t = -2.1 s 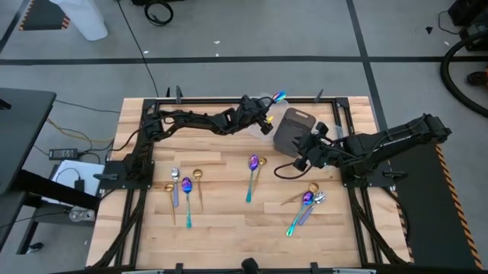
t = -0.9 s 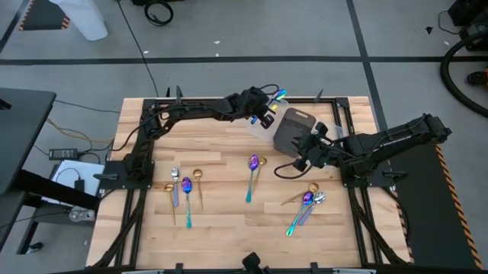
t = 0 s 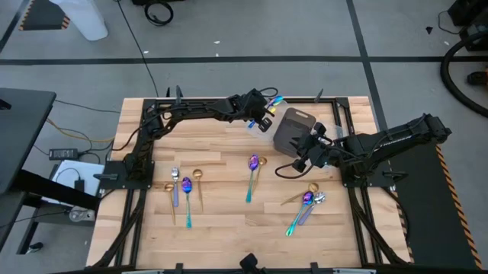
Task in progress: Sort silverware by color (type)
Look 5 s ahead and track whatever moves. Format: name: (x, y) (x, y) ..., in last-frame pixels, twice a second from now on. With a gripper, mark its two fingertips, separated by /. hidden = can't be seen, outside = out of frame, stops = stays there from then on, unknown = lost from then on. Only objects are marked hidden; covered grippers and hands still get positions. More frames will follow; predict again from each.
iridescent spoon with teal handle: (252, 177) (252, 177) (252, 177) (252, 177) (252, 177) (252, 177) (252, 177) (252, 177) (252, 177) (245, 177) (241, 177)
robot's left gripper: (264, 113)/(265, 114) (264, 114)/(264, 115) (260, 117)/(261, 118) (260, 117)/(262, 118) (261, 113)/(264, 117) (247, 142)/(250, 147) (245, 161)/(249, 165) (254, 170)/(259, 174) (258, 169)/(262, 172) stops

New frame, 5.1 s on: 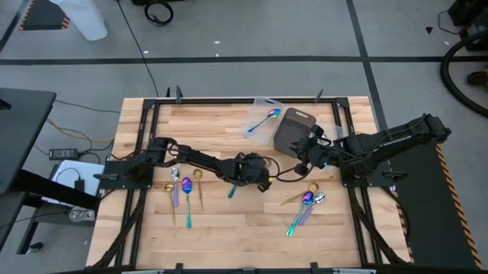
gold spoon: hidden hidden (279, 157) (285, 138) (292, 128) (294, 130) (295, 131) (296, 133) stops
robot's left gripper: (259, 171)/(259, 171) (267, 165)/(267, 166) (279, 155)/(280, 155) (286, 133)/(287, 134) (293, 125)/(294, 126) (294, 126)/(295, 127) (294, 126)/(295, 126) (295, 122)/(295, 123) (299, 129)/(299, 130) (298, 128)/(299, 130) (289, 124)/(295, 133)
robot's right gripper: (290, 148)/(291, 144) (294, 146)/(295, 142) (301, 141)/(303, 138) (299, 143)/(301, 139) (292, 140)/(294, 137) (285, 138)/(287, 134) (286, 139)/(288, 135) (288, 138)/(291, 134) (286, 139)/(289, 135) (289, 136)/(289, 135) (289, 135)/(290, 134)

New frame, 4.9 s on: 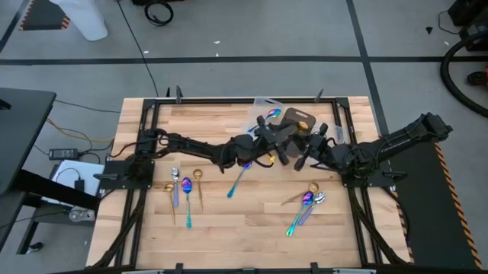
iridescent spoon with teal handle: (240, 177) (240, 177) (240, 177) (240, 177) (240, 177) (240, 177) (240, 177) (240, 177) (239, 176) (237, 175) (244, 160)
gold spoon: (295, 137) (295, 130) (296, 123) (296, 119) (292, 123) (290, 129) (289, 133) stops
robot's left gripper: (291, 124)/(298, 133) (276, 136)/(281, 146) (264, 146)/(269, 155) (264, 146)/(269, 155) (264, 147)/(269, 155) (264, 147)/(269, 156) (258, 156)/(262, 165) (241, 160)/(247, 167) (240, 169)/(244, 174) (239, 176)/(239, 176) (243, 167)/(243, 168)
robot's right gripper: (289, 135)/(290, 134) (291, 129)/(291, 129) (291, 122)/(291, 122) (293, 128)/(293, 127) (289, 137)/(289, 137) (287, 135)/(290, 134) (286, 129)/(288, 128) (287, 126)/(288, 123) (283, 138)/(284, 134) (283, 141)/(284, 137) (284, 141)/(285, 138)

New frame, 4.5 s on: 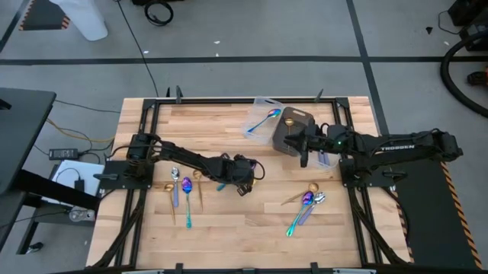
iridescent spoon with teal handle: (237, 175) (244, 160) (252, 139) (260, 118) (264, 113) (263, 116) (264, 119) stops
robot's left gripper: (239, 176)/(239, 176) (243, 167)/(243, 168) (257, 139)/(257, 139) (265, 112)/(266, 112) (266, 107)/(267, 107) (267, 114)/(268, 115) (265, 114)/(267, 117) (249, 122)/(252, 127) (236, 150)/(238, 156) (222, 174)/(225, 179) (202, 180)/(206, 184)
robot's right gripper: (283, 141)/(284, 137) (284, 141)/(285, 138) (284, 142)/(285, 139) (285, 142)/(285, 138) (282, 145)/(283, 141) (282, 144)/(283, 141) (282, 145)/(283, 142) (285, 143)/(286, 140) (293, 135)/(295, 132) (292, 140)/(294, 136) (292, 140)/(293, 136)

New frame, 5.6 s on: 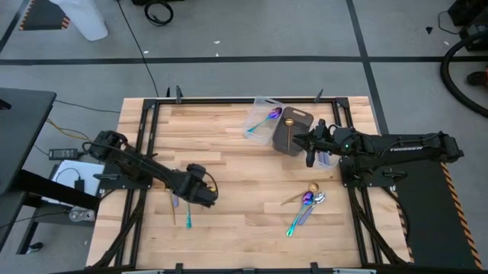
gold spoon: (199, 187) (199, 187) (198, 189) hidden hidden hidden (268, 142) (268, 144) (268, 146) (273, 141) (283, 125)
robot's left gripper: (196, 183)/(201, 185) (197, 184)/(202, 187) (205, 184)/(205, 185) (228, 176)/(229, 177) (256, 153)/(257, 153) (268, 138)/(268, 138) (271, 139)/(272, 140) (274, 143)/(275, 143) (275, 145)/(275, 146) (264, 137)/(268, 145) (257, 140)/(260, 149)
robot's right gripper: (292, 139)/(293, 136) (292, 139)/(293, 136) (292, 139)/(293, 136) (292, 140)/(293, 136) (291, 142)/(292, 138) (281, 146)/(282, 143) (272, 153)/(273, 148) (265, 153)/(265, 147) (264, 151)/(265, 150) (267, 143)/(267, 142) (276, 124)/(277, 123)

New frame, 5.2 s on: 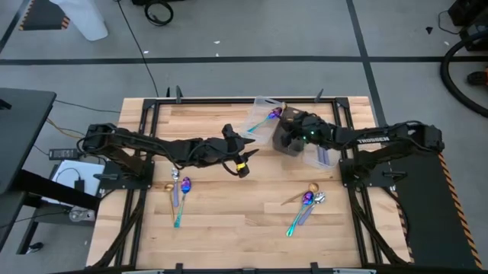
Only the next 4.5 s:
gold spoon: (287, 119) (291, 123) (290, 133) stops
iridescent spoon with teal handle: (182, 200) (182, 200) (182, 200) (182, 200) (182, 200) (182, 200) (182, 200) (183, 201) (194, 194) (222, 174)
robot's left gripper: (255, 141)/(259, 149) (255, 141)/(259, 149) (251, 145)/(255, 153) (229, 165)/(234, 172) (199, 181)/(206, 186) (181, 199)/(189, 202) (179, 199)/(187, 202) (184, 200)/(185, 201) (197, 192)/(198, 192) (227, 174)/(227, 174)
robot's right gripper: (281, 124)/(282, 124) (292, 132)/(293, 131) (292, 132)/(294, 132) (284, 128)/(286, 127) (282, 135)/(284, 132) (281, 142)/(283, 138) (280, 146)/(282, 143) stops

